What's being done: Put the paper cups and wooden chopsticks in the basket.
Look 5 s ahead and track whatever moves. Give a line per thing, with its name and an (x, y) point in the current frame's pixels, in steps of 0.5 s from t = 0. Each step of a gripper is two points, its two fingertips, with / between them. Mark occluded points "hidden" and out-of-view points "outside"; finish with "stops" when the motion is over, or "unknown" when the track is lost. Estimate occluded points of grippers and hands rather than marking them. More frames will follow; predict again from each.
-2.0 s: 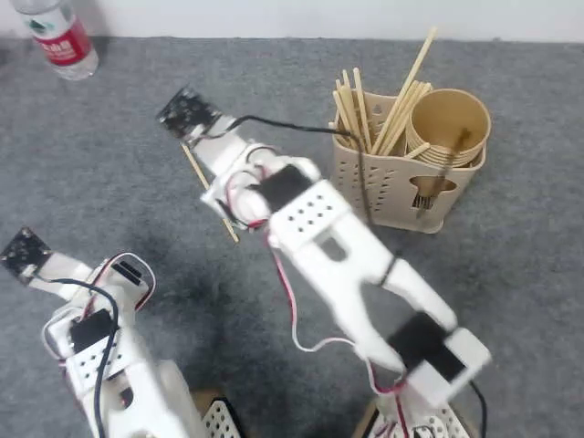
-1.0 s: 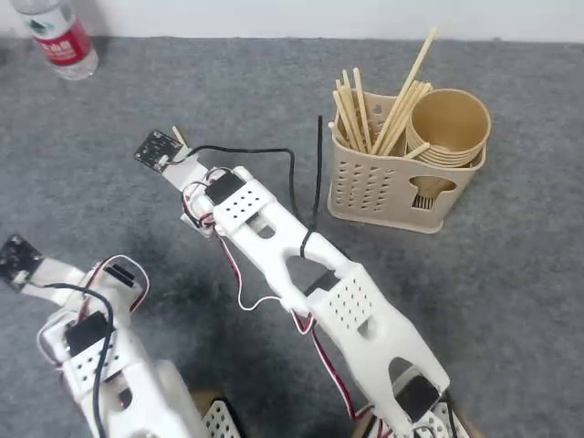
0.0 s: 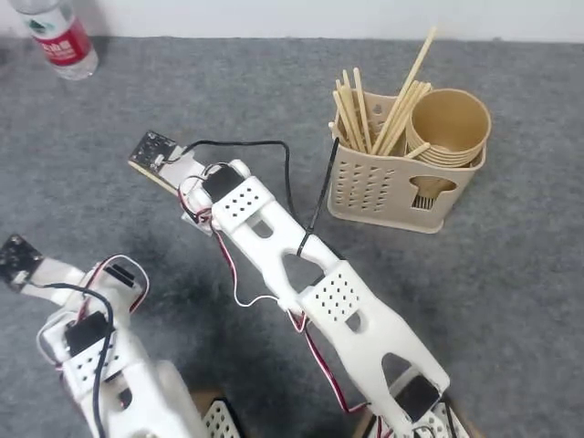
wooden chopstick: (185, 196) (174, 173) (179, 145) (243, 141) (320, 137) (344, 121) (373, 94) (402, 68) (388, 79) (389, 93) (393, 99)
right gripper: (203, 211)/(207, 205) (200, 192)/(206, 186) (204, 165)/(210, 159) (257, 159)/(266, 152) (326, 155)/(337, 149) (348, 138)/(359, 135) (372, 104)/(382, 103) (395, 69)/(406, 70) (381, 82)/(392, 82) (377, 88)/(401, 84) (411, 68)/(446, 64)

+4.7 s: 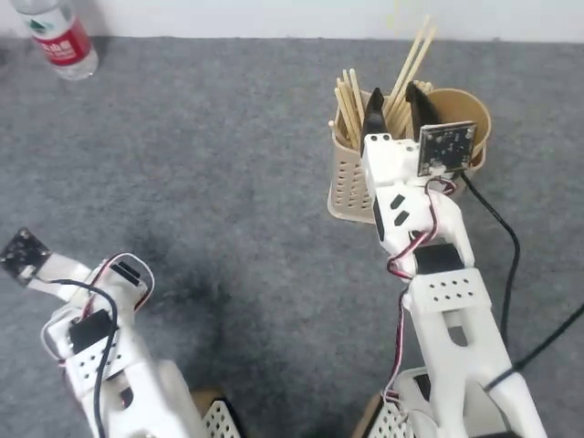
wooden chopstick: (393, 99) (393, 99) (393, 99) (393, 99) (393, 99) (391, 107) (388, 122) (384, 136) stops
wooden chopstick: (397, 105) (397, 105) (397, 105) (397, 105) (397, 105) (395, 112) (391, 125) (388, 137) stops
right gripper: (378, 89)/(411, 82) (433, 54)/(469, 51) (487, 19)/(527, 20) (465, 19)/(502, 19) (443, 18)/(477, 19) (433, 17)/(469, 16) (430, 15)/(472, 13) (427, 13)/(474, 9) (457, 15)/(502, 15) (520, 73)/(557, 80) (470, 122)/(510, 125)

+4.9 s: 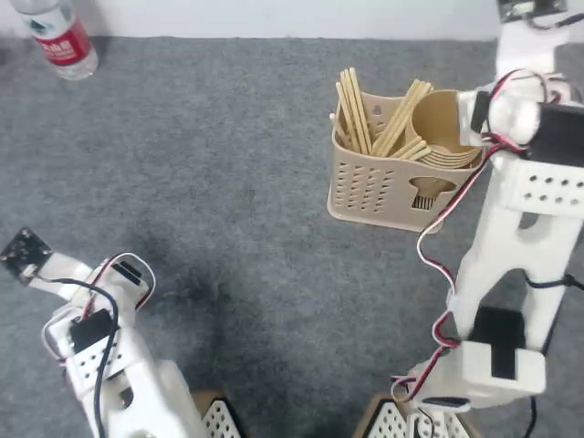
wooden chopstick: (384, 137) (377, 139) (355, 143) (307, 149) (304, 148) (309, 145) (315, 144) (312, 136) stops
wooden chopstick: (388, 138) (380, 140) (359, 144) (311, 150) (307, 149) (313, 146) (318, 145) (317, 137) stops
beige plastic basket: (404, 163) (396, 164) (373, 165) (326, 167) (323, 168) (328, 166) (334, 166) stops
stack of brown paper cups: (446, 137) (436, 140) (411, 143) (361, 147) (359, 145) (365, 144) (370, 141) (369, 130) stops
left gripper: (119, 297)/(124, 292) (119, 297)/(124, 292) (119, 297)/(124, 292) (119, 297)/(124, 292) (119, 297)/(124, 292) (119, 297)/(124, 292) (119, 297)/(124, 292) (121, 297)/(126, 291) (151, 286)/(157, 282) (151, 283)/(158, 279) (151, 279)/(159, 276)
right gripper: (472, 120)/(513, 123) (459, 135)/(490, 138) (432, 147)/(454, 148) (386, 148)/(400, 146) (385, 147)/(399, 146) (392, 146)/(405, 145) (396, 138)/(418, 137) (418, 125)/(456, 124) (450, 169)/(471, 169) (442, 195)/(459, 195) (434, 221)/(447, 222)

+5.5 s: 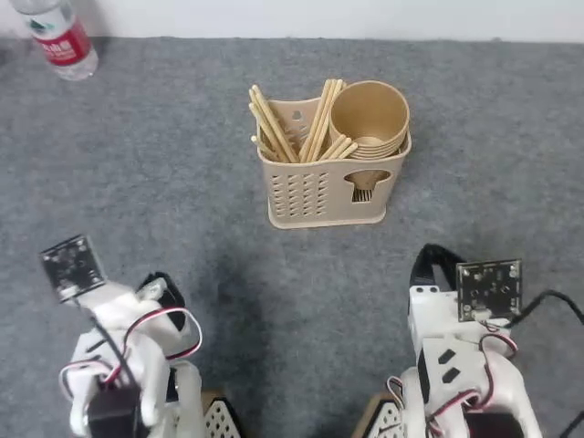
left gripper: (151, 276)/(161, 273) (162, 294)/(171, 291) (173, 312)/(181, 309) (187, 317)/(194, 316) stops
right gripper: (427, 245)/(436, 246) (422, 272)/(431, 272) (418, 298)/(426, 298) (408, 307)/(416, 306) (402, 308)/(411, 307) stops

